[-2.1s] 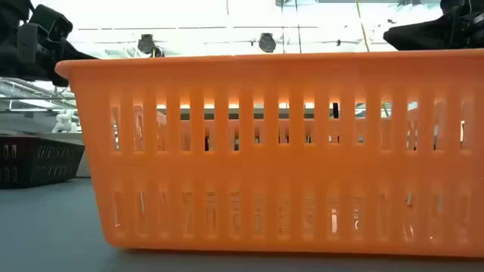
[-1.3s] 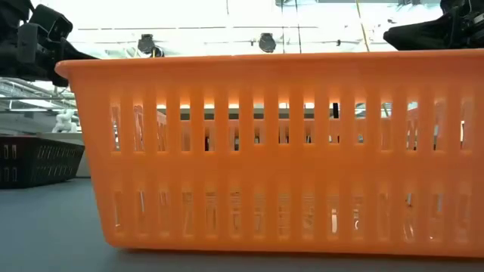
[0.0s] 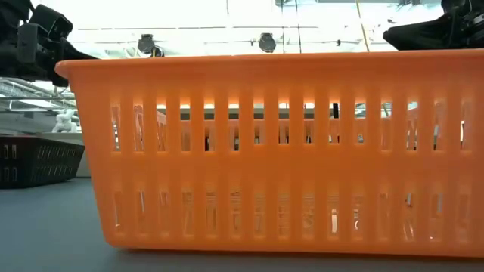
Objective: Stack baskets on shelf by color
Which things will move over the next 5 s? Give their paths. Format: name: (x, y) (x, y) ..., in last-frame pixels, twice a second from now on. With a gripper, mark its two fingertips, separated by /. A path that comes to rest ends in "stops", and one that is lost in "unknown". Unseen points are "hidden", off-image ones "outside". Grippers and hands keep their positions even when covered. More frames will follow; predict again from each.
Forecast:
gray plastic basket: hidden hidden hidden hidden hidden hidden hidden (351, 54) (321, 76) (291, 99) (291, 101)
robot's left gripper: (121, 72)/(116, 68) (122, 67)/(118, 72) (122, 55)/(120, 61) (118, 27)/(117, 23) (115, 26)/(115, 20) (124, 43)/(125, 38) (146, 23)/(148, 17) (170, 41)/(172, 38) (170, 47)/(172, 45) (166, 55)/(169, 53) (162, 57)/(164, 55)
robot's right gripper: (388, 37)/(385, 39) (381, 40)/(379, 43) (368, 41)/(368, 46) (384, 96)/(385, 93) (393, 124)/(390, 121) (394, 139)/(392, 136) (392, 128)/(392, 128) (345, 39)/(345, 39) (290, 59)/(290, 59) (286, 68)/(286, 68) (294, 41)/(296, 42)

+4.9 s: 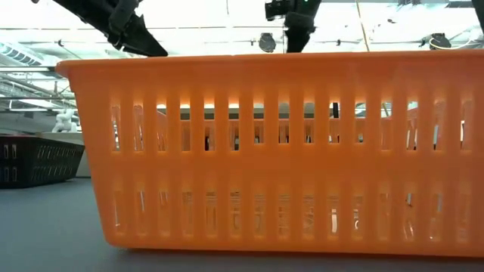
black slotted basket: hidden hidden hidden hidden hidden (386, 35) (342, 14) (237, 17) (237, 73) (242, 88) (245, 97)
robot's left gripper: (164, 57)/(166, 55) (155, 44)/(157, 43) (157, 38)/(159, 36) (157, 39)/(159, 37) (156, 41)/(158, 39) (157, 40)/(159, 37) (157, 38)/(160, 36) (157, 40)/(159, 37) stops
robot's right gripper: (290, 58)/(291, 58) (364, 40)/(362, 45) outside/(482, 117) outside (471, 98)/(471, 99) (381, 14)/(381, 14) outside (235, 14)/(235, 14) (231, 65)/(231, 65) (238, 73)/(238, 73) (243, 78)/(245, 77)

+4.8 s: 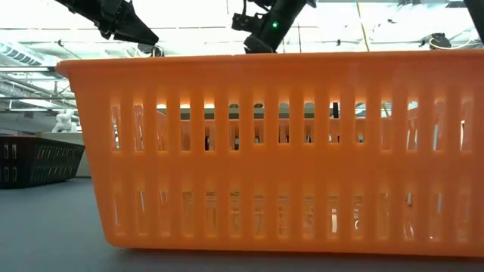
robot's left gripper: (156, 42)/(158, 40) (156, 42)/(158, 40) (155, 42)/(158, 40) (155, 42)/(158, 40) (155, 42)/(158, 40) (155, 42)/(158, 40) (155, 42)/(158, 40) (154, 44)/(156, 43) (157, 34)/(159, 30) (163, 21)/(162, 14) (157, 4)/outside
robot's right gripper: (243, 77)/(243, 76) (239, 75)/(241, 73) (238, 83)/(238, 81) (243, 88)/(243, 88) (246, 89)/(247, 89) (245, 79)/(245, 79) (239, 74)/(241, 75) (266, 19)/(266, 26) outside/(424, 11) outside outside

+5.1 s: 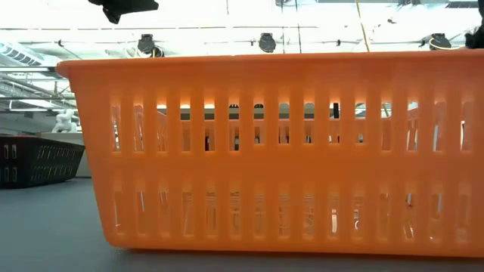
orange slotted basket: hidden (457, 26) (248, 2) (198, 23) (194, 77) (197, 97) stops
robot's left gripper: (157, 4)/outside (156, 9)/(154, 0) (153, 20)/(151, 12) (140, 50)/(143, 47) (141, 55)/(145, 54) (140, 57)/(144, 56) (139, 58)/(143, 57) (141, 58)/(144, 57) (154, 53)/(158, 50) (177, 87)/(182, 84) (185, 88)/(190, 84)
robot's right gripper: outside outside outside outside (194, 69)/(194, 69) (190, 74)/(191, 74) (184, 63)/(188, 65) (225, 20)/(224, 26) (272, 21)/(265, 22) (299, 13)/(286, 18) (317, 48)/(312, 48)

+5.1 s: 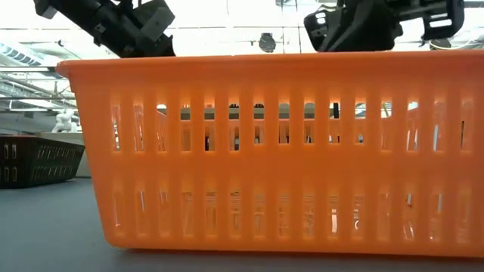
large orange slotted basket: (281, 150) (281, 150) (281, 150) (281, 150) (281, 150) (244, 139) stops
robot's left gripper: (185, 87)/(190, 83) (184, 90)/(190, 86) (184, 90)/(190, 88) (168, 104)/(173, 103) (166, 104)/(169, 106) (165, 104)/(168, 105) (168, 102)/(171, 103) (172, 101)/(175, 100) stops
robot's right gripper: (319, 56)/(316, 56) (323, 86)/(315, 82) (321, 119)/(304, 110) (313, 130)/(296, 123) (316, 148)/(306, 145) (342, 94)/(342, 94) outside outside (297, 38)/(297, 38) (302, 55)/(302, 55) (301, 55)/(301, 55)

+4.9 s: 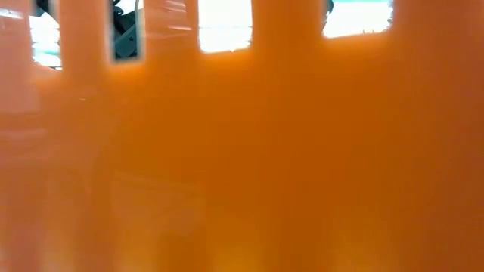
robot's left gripper: (170, 99)/(174, 98) (170, 99)/(174, 97) (169, 98)/(172, 97) (153, 74)/(153, 69) (172, 42)/(173, 37) (172, 44)/(173, 39) (171, 45)/(172, 40) (170, 47)/(170, 42) stops
robot's right gripper: (301, 54)/(301, 55) (293, 52)/(293, 53) outside (266, 12)/(262, 29) (261, 82)/(259, 92) (268, 129)/(267, 129) (246, 98)/(243, 102) (284, 118)/(268, 106) (270, 131)/(258, 125) (248, 126)/(239, 118) (262, 158)/(255, 153)

